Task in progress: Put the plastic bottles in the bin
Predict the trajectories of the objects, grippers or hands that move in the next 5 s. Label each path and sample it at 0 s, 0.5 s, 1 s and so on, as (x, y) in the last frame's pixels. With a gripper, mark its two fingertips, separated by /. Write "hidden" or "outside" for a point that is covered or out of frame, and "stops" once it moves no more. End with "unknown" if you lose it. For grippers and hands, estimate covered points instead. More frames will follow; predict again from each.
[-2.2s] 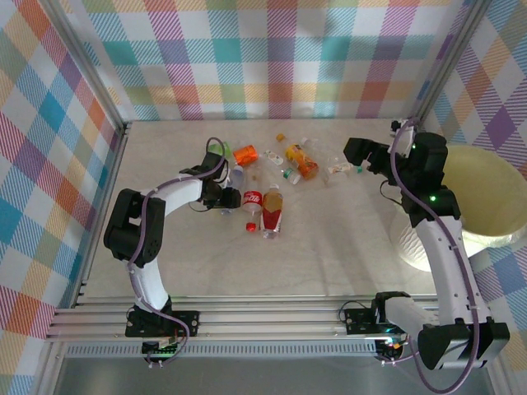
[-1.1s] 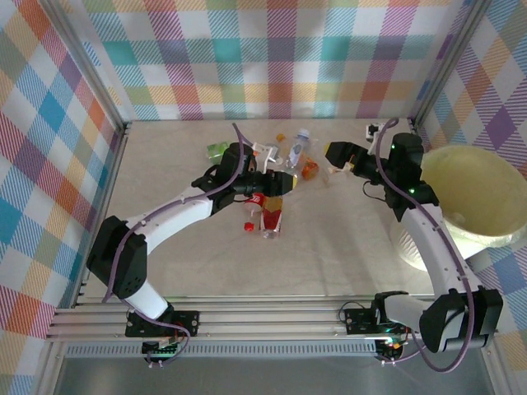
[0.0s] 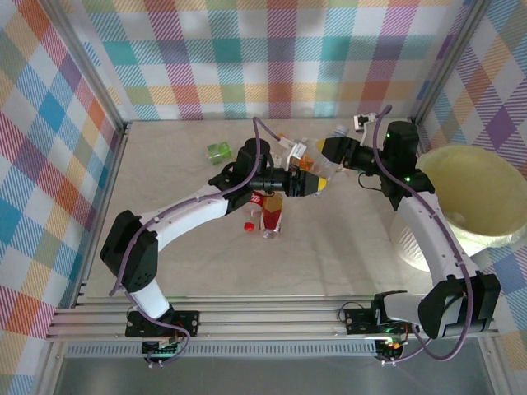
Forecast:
clear water bottle with white cap: (329, 161) (333, 160) (381, 142) (459, 132) (467, 159) (473, 175) hidden hidden (455, 206) stops
robot's left gripper: (319, 180)/(325, 183) (316, 178)/(328, 184) (288, 164)/(310, 172) (276, 167)/(301, 171) (258, 169)/(285, 169) (244, 175)/(270, 170) (239, 175)/(266, 168) (229, 189)/(255, 178) (225, 205)/(251, 194) (217, 213)/(242, 199) (211, 219)/(235, 201)
robot's right gripper: (317, 145)/(325, 147) (324, 144)/(333, 146) (379, 121)/(397, 122) (455, 108)/(478, 114) (495, 142)/(512, 154) (484, 156)/(494, 171) (479, 154)/(496, 183) (453, 130)/(480, 155) (377, 122)/(406, 130) (282, 177)/(309, 178) (263, 213)/(290, 213)

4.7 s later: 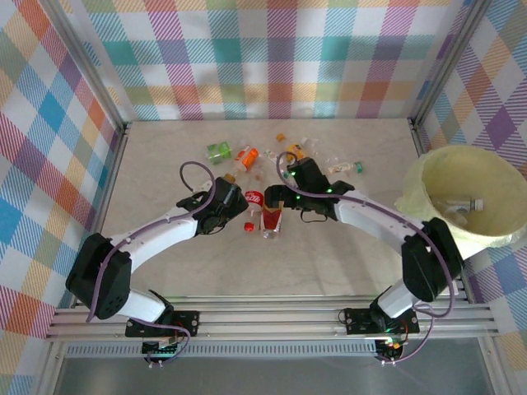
bottle with red and gold label: (272, 211) (274, 210) (278, 209) (280, 207) (293, 177) (344, 136) (450, 118) (497, 158) hidden hidden hidden
robot's left gripper: (213, 218)/(237, 202) (211, 219)/(234, 201) (212, 220)/(236, 203) (219, 217)/(243, 202) (237, 201)/(262, 189) (261, 186)/(286, 179) (260, 188)/(285, 181) (258, 189)/(284, 182) (258, 189)/(284, 182) (244, 196)/(271, 187) (229, 202)/(256, 192)
robot's right gripper: (270, 197)/(297, 198) (264, 216)/(289, 215) (269, 220)/(292, 214) (276, 222)/(292, 217) (286, 195)/(303, 189) (331, 152)/(353, 149) (427, 133)/(454, 140) (469, 166)/(492, 181) (467, 169)/(499, 196) (450, 156)/(484, 178) (404, 146)/(437, 156)

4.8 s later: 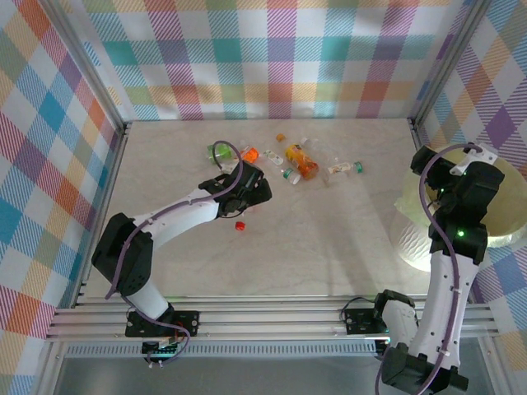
cola bottle with red cap: (248, 197) (248, 197) (248, 197) (249, 199) (266, 187) (306, 164) (328, 174) (329, 171) (384, 153) (439, 135) (470, 142)
orange-label bottle with brown cap: (241, 160) (241, 160) (241, 160) (238, 161) (236, 162) (236, 165) (234, 174) (232, 183) stops
robot's left gripper: (234, 199)/(262, 190) (230, 200)/(257, 193) (233, 202)/(257, 200) (239, 203)/(255, 203) (258, 200)/(273, 199) (304, 176)/(311, 177) (326, 186)/(332, 188) (324, 182)/(333, 185) (297, 169)/(318, 172) (281, 167)/(306, 169) (284, 166)/(310, 168)
robot's right gripper: (427, 149)/(461, 166) (368, 149)/(399, 150) (351, 151)/(379, 148) (349, 150)/(376, 148) (345, 150)/(369, 150) (319, 151)/(335, 151) (316, 147)/(326, 148) (321, 147)/(328, 149) (353, 128)/(366, 127) (415, 99)/(436, 98) (483, 111)/(506, 115)

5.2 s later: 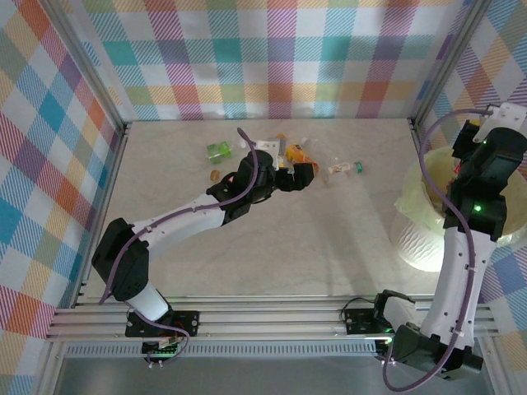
cola bottle with red cap: (476, 152) (459, 176) (450, 195) (451, 202) stops
clear bottle with green neck band: (341, 170) (341, 170) (341, 170) (341, 170) (341, 170) (341, 170) (341, 170) (341, 170) (344, 172) (344, 170) (341, 146)
robot's left gripper: (283, 165)/(309, 167) (273, 170)/(301, 170) (270, 168)/(298, 168) (268, 168)/(295, 166) (252, 172)/(280, 166) (226, 183)/(253, 171) (212, 191)/(238, 177) (206, 195)/(232, 180) (206, 196)/(233, 181) (212, 195)/(239, 182) (226, 191)/(252, 181)
robot's right gripper: (479, 123)/(501, 128) (442, 152)/(458, 157) (427, 150)/(458, 160) (420, 136)/(456, 148) (361, 137)/(395, 134) (315, 140)/(343, 136) (327, 149)/(354, 159) (332, 164)/(353, 180) (336, 170)/(354, 183) (335, 176)/(349, 182) (328, 157)/(343, 160)

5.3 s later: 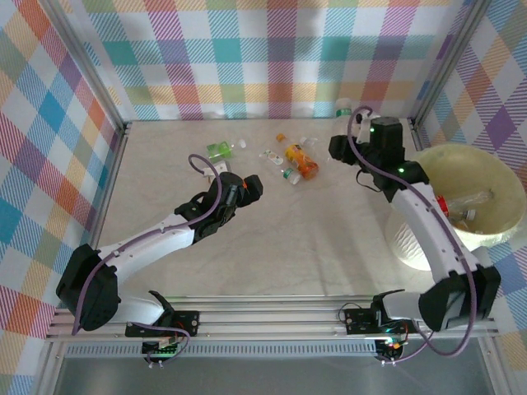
clear bottle with green neck band: (343, 130) (402, 114) (475, 149) (497, 172) hidden hidden hidden (453, 216) stops
robot's left gripper: (226, 191)/(253, 181) (229, 188)/(256, 178) (233, 183)/(261, 173) (234, 188)/(261, 178) (234, 188)/(261, 178) (233, 191)/(260, 180) (221, 192)/(248, 178) (213, 189)/(235, 170) (218, 190)/(230, 168) (224, 189)/(231, 176) (226, 190)/(235, 179)
robot's right gripper: (334, 142)/(350, 143) (388, 127)/(410, 129) (462, 154)/(486, 163) (480, 181)/(501, 193) (481, 182)/(513, 204) (453, 165)/(490, 186) (375, 146)/(409, 153) (332, 149)/(361, 146) (315, 158)/(343, 151) (319, 159)/(347, 152) (313, 163)/(340, 156)

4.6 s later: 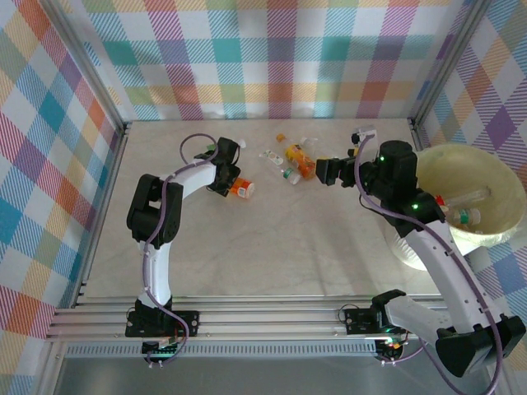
orange-label bottle with brown cap: (234, 184) (236, 186) (261, 167) (281, 158) (291, 158) (291, 159) (308, 157) (380, 133) (445, 144) (455, 160) hidden
robot's left gripper: (225, 189)/(232, 176) (227, 188)/(236, 177) (257, 161)/(269, 154) (281, 150)/(289, 145) (292, 152)/(299, 148) (293, 152)/(300, 149) (277, 154)/(295, 148) (256, 151)/(278, 143) (253, 155)/(276, 147) (248, 160)/(273, 151) (247, 161)/(271, 151)
robot's right gripper: (318, 159)/(347, 152) (311, 164)/(338, 156) (300, 169)/(322, 163) (286, 179)/(300, 175) (284, 170)/(290, 169) (285, 171)/(291, 170) (298, 168)/(309, 167) (365, 144)/(385, 141) (439, 149)/(461, 155) (434, 172)/(462, 181) (420, 167)/(459, 180)

